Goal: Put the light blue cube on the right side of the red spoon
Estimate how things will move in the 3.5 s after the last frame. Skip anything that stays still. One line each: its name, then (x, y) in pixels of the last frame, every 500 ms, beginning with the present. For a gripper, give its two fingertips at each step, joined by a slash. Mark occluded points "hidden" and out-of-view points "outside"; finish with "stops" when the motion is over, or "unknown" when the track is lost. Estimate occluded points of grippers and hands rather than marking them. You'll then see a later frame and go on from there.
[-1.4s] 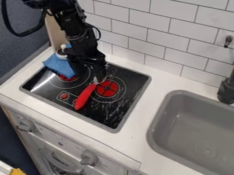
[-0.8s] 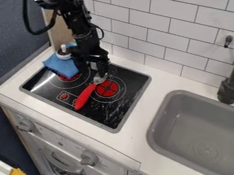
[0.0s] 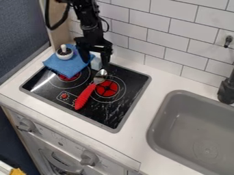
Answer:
light blue cube: (97, 63) (98, 64) (98, 70) (94, 76) (90, 81) (93, 87) (100, 92) (106, 96)
black robot gripper: (86, 62)/(105, 66) (91, 64)/(103, 66) (91, 70)/(102, 72) (87, 76)/(99, 78) (83, 82)/(95, 84) (85, 88)/(97, 90) (92, 93)/(104, 96) (98, 97)/(110, 100)

